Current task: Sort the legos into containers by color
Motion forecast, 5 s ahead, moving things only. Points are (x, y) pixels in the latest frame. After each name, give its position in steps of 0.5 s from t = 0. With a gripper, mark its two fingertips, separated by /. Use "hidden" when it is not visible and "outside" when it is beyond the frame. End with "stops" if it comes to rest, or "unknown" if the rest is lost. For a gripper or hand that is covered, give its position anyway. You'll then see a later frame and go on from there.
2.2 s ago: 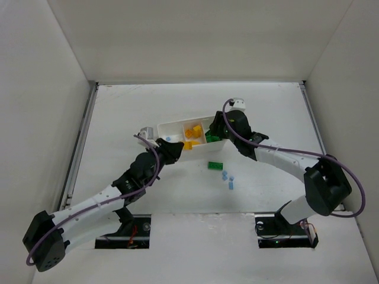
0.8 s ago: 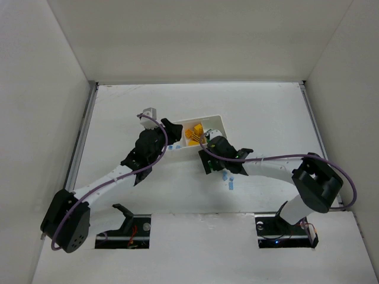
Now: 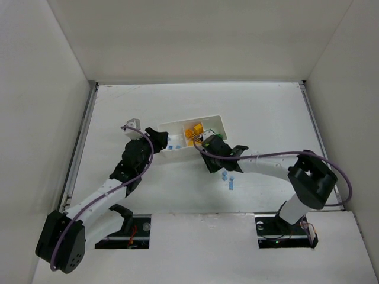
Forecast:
small light blue lego: (224, 173) (224, 173) (224, 173) (224, 173) hidden hidden hidden hidden hidden hidden (174, 149)
robot's left gripper: (158, 135)/(166, 132) (170, 138)/(178, 137) (201, 149)/(209, 152) (220, 165)/(227, 169) (219, 171)/(226, 174) (223, 170)/(228, 172) (216, 163)/(219, 164) (192, 140)/(195, 140) (172, 137)/(176, 136) (169, 136)/(177, 135) (158, 150)/(165, 149)
robot's right gripper: (209, 166)/(214, 163) (208, 123)/(214, 122) (214, 121)/(224, 120) (242, 161)/(244, 162) (240, 168)/(245, 170) (239, 171)/(244, 173) (231, 177)/(240, 179) (229, 177)/(235, 178) (229, 175)/(232, 175) (211, 152)/(213, 152) (171, 134)/(177, 134)

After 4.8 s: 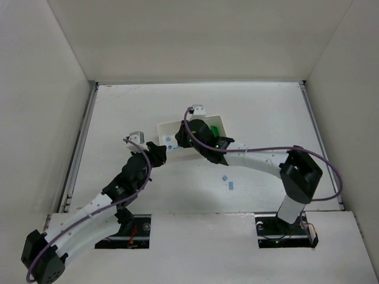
small light blue lego: (224, 178) (224, 178) (224, 178) hidden hidden hidden hidden hidden (172, 144) stops
light blue rectangular lego: (231, 186) (231, 186) (231, 186) (231, 186) (231, 186) hidden hidden hidden hidden hidden (171, 141)
robot's left gripper: (158, 147)/(165, 146) (182, 165)/(190, 166) (217, 173)/(225, 177) (223, 175)/(230, 179) (222, 172)/(225, 174) (207, 153)/(210, 154) (173, 134)/(177, 134) (160, 136)/(175, 133) (134, 144)/(153, 134) (126, 159)/(143, 146) (127, 166)/(145, 153)
robot's right gripper: (177, 135)/(180, 135) (190, 134)/(195, 134) (235, 160)/(238, 162) (241, 168)/(245, 170) (237, 174)/(243, 176) (228, 183)/(234, 184) (228, 184)/(233, 184) (227, 183)/(229, 183) (187, 146)/(189, 145) (171, 134)/(182, 133) (215, 139)/(229, 140)

